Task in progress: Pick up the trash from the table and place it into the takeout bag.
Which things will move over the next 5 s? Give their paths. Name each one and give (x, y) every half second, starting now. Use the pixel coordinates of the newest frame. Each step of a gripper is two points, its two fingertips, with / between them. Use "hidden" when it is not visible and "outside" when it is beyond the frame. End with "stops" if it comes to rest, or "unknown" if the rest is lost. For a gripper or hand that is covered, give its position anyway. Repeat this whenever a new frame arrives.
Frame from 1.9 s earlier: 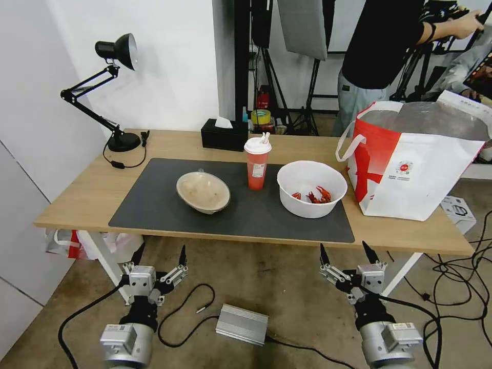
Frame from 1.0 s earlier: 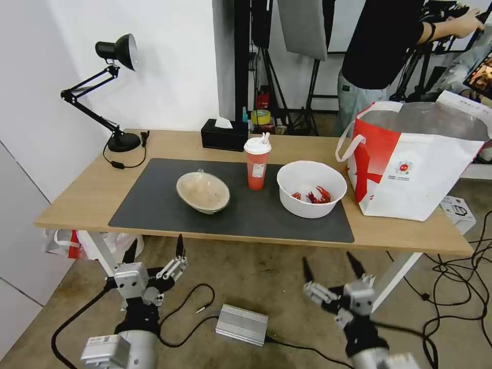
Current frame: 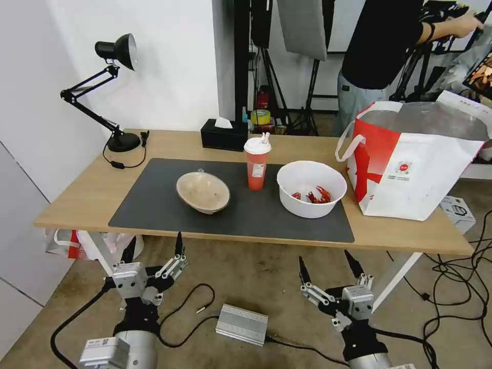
robot's right gripper: (347, 253)/(302, 259) (348, 248)/(303, 255) (362, 229)/(315, 238) (368, 211)/(322, 224) (364, 200)/(321, 214) (350, 189)/(312, 209) (347, 168)/(311, 190) (332, 171)/(301, 196) (325, 177)/(298, 201) (320, 176)/(296, 201) (322, 172)/(299, 195)

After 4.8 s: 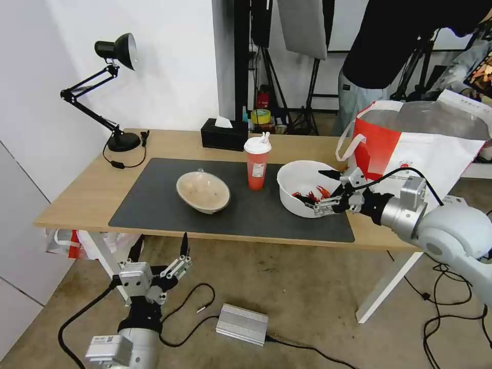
robot's right gripper: (320, 172)/(298, 196) (323, 173)/(301, 196) (321, 180)/(301, 204) (319, 184)/(300, 208) (312, 183)/(295, 207) (312, 184)/(296, 207) (310, 188)/(294, 211) (304, 191)/(288, 212) (307, 190)/(292, 211) stops

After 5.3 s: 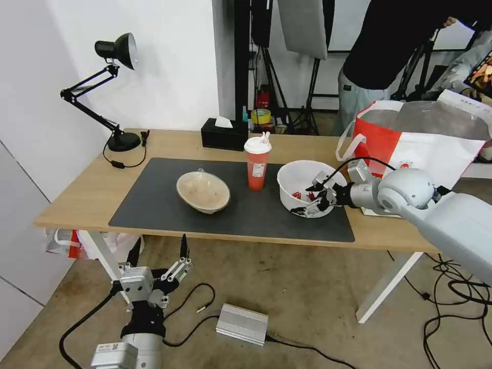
white plastic bowl with crayfish shells: (311, 188) (311, 188) (311, 188) (311, 188) (313, 188) (314, 188) (315, 188) (314, 187) (314, 177) (310, 164) (307, 154)
robot's right gripper: (307, 190)/(292, 210) (308, 191)/(293, 212) (306, 195)/(291, 215) (303, 199)/(292, 213) (296, 205)/(294, 208) (294, 205)/(294, 205) (295, 201)/(295, 201) (294, 197)/(294, 198) (294, 189)/(294, 189) (289, 175)/(289, 175) (285, 166)/(285, 166)

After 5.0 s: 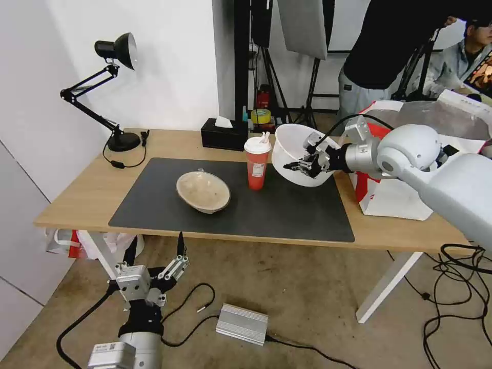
white plastic bowl with crayfish shells: (307, 155) (309, 143) (313, 124) (315, 116) (322, 103) (329, 96) (337, 92) (347, 88) (359, 84) (375, 82) (390, 81)
robot's right gripper: (285, 166)/(285, 166) (287, 155)/(287, 155) (290, 132)/(290, 133) (291, 125)/(291, 125) (297, 112)/(297, 112) (304, 104)/(304, 104) (312, 100)/(311, 100) (322, 94)/(322, 95) (333, 91)/(332, 91) (347, 88)/(347, 88) (364, 84)/(363, 84)

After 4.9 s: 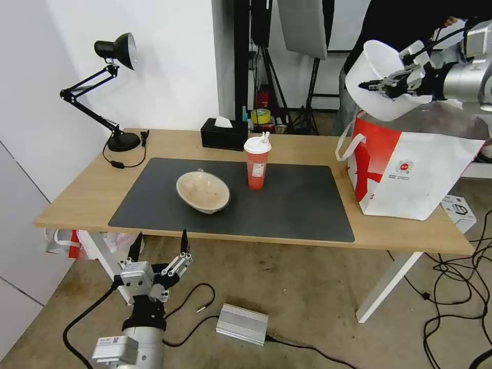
white plastic bowl with crayfish shells: (388, 81) (398, 82) (402, 88) (399, 96) (396, 105) (392, 110) (390, 117) (392, 123) hidden hidden hidden
robot's right gripper: (362, 84)/(362, 84) (372, 85)/(372, 85) (376, 91)/(376, 91) (373, 99)/(373, 99) (369, 105)/(369, 105) (365, 112)/(365, 112) (367, 123)/(366, 123) (368, 126)/(368, 126) (375, 118)/(367, 122) (384, 112)/(363, 122) (389, 109)/(364, 121)

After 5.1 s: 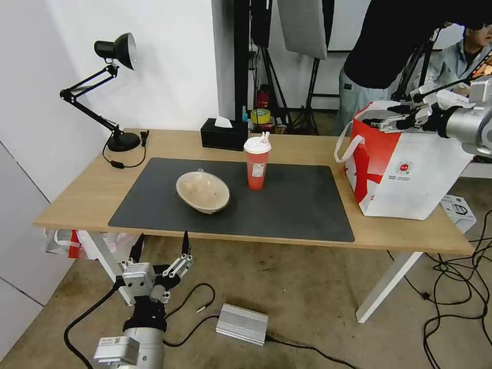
robot's right gripper: (390, 108)/(364, 121) (391, 104)/(365, 116) (398, 100)/(368, 112) (407, 95)/(372, 107) (415, 91)/(376, 102) (416, 102)/(376, 113) (413, 110)/(371, 121) (404, 124)/(362, 132) (406, 137)/(361, 142) (404, 152)/(359, 155) (398, 175)/(354, 176)

